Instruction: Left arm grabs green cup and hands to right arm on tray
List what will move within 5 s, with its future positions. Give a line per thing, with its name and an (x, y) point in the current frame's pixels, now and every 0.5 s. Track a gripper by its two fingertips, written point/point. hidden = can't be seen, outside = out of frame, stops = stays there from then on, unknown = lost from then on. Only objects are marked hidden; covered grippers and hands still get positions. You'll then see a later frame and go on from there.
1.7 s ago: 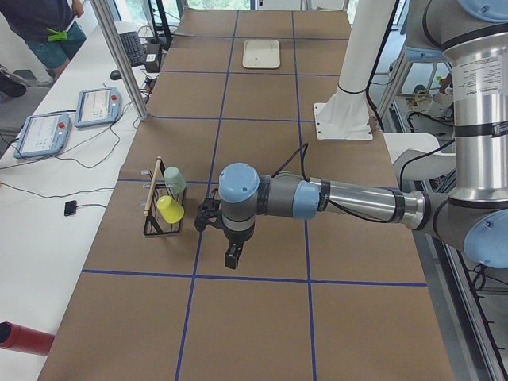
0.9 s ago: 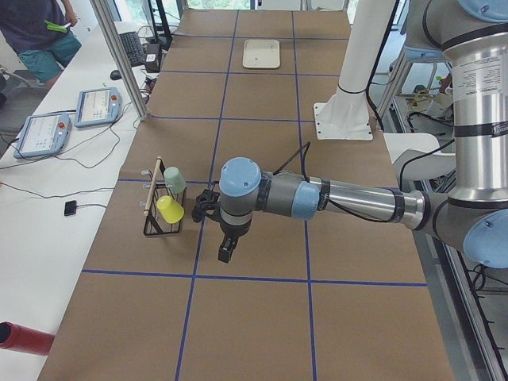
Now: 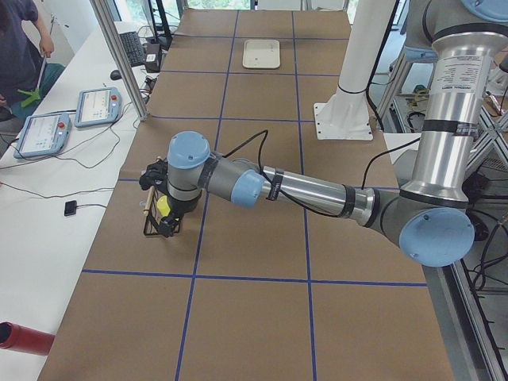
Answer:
robot's left gripper: (171, 234)/(190, 211) (151, 203)/(169, 182) (160, 160)/(175, 142) (157, 156)/(170, 139) (159, 168)/(171, 153) (164, 175)/(176, 161) (168, 178)/(180, 164) (165, 183)/(177, 168) (164, 183)/(177, 169) (165, 182)/(177, 168) (169, 182)/(179, 171)

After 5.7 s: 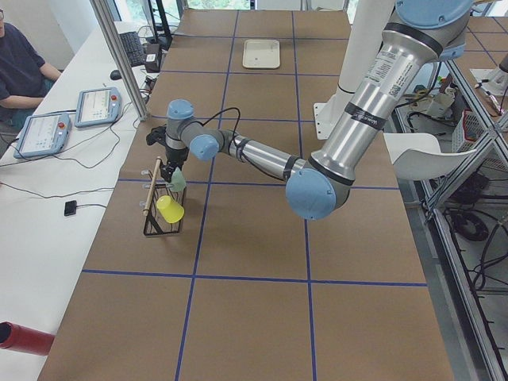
pale green cup: (175, 179) (170, 170) (179, 148) (189, 126) hidden hidden hidden hidden hidden hidden hidden
robot's left gripper: (169, 181)/(178, 171) (164, 171)/(174, 161) (166, 158)/(177, 147) (179, 135)/(186, 121) (202, 109)/(206, 94) (224, 87)/(226, 72) (236, 71)/(238, 55) (242, 58)/(243, 41) (249, 53)/(250, 36) (255, 47)/(255, 31) (257, 46)/(258, 29)
robot's right gripper: (252, 6)/(248, 0) (252, 6)/(248, 0) (251, 5)/outside (244, 5)/outside (239, 8)/(239, 6) (241, 10)/(241, 12) (241, 7)/(241, 13) (244, 4)/(243, 13) (250, 4)/(248, 18) (261, 4)/(257, 23) (268, 7)/(264, 27)

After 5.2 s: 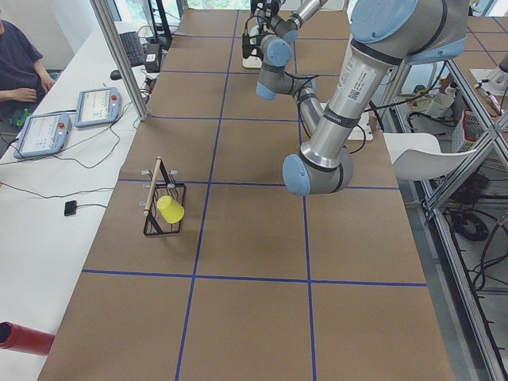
robot's left gripper: (259, 46)/(259, 29) (266, 47)/(267, 30) (269, 45)/(269, 28) stops

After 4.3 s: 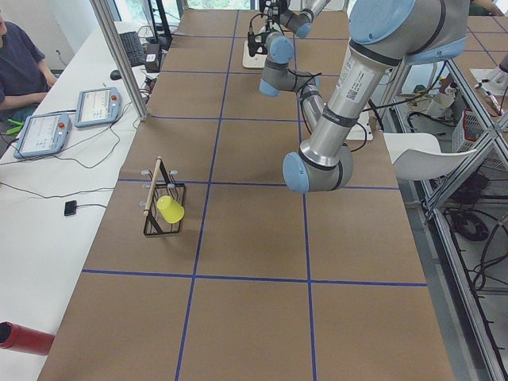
pale green cup: hidden hidden hidden hidden hidden hidden (238, 31) (235, 31) (241, 29) (250, 27) (254, 34)
robot's left gripper: (268, 43)/(267, 26) (268, 42)/(268, 25) (269, 41)/(268, 24) (269, 41)/(268, 24) (263, 45)/(263, 22) (256, 51)/(256, 28) (246, 70)/(247, 48) (231, 100)/(234, 81) (218, 125)/(226, 111) (205, 158)/(215, 143) (205, 199)/(211, 179)
robot's right gripper: (272, 7)/(272, 27) (270, 9)/(270, 26) (268, 14)/(269, 25) (269, 20)/(269, 22) (268, 20)/(268, 21) (257, 27)/(257, 28) (238, 28)/(238, 28) (232, 28)/(232, 28) (240, 29)/(241, 29) (249, 27)/(249, 26) (254, 27)/(254, 27)

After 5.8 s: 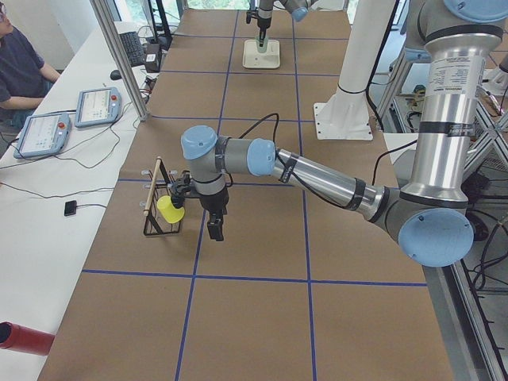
robot's left gripper: (220, 239)/(224, 215) (221, 240)/(225, 215) (221, 240)/(225, 215) (221, 241)/(225, 217) (219, 252)/(223, 225) (227, 264)/(231, 235) (230, 262)/(234, 234) (230, 264)/(235, 235) (234, 272)/(240, 243) (234, 273)/(240, 244) (238, 275)/(243, 246)
robot's right gripper: (261, 46)/(261, 46) (260, 51)/(260, 47) (254, 43)/(255, 34) (251, 24)/(249, 15) (255, 7)/outside (263, 2)/outside stops

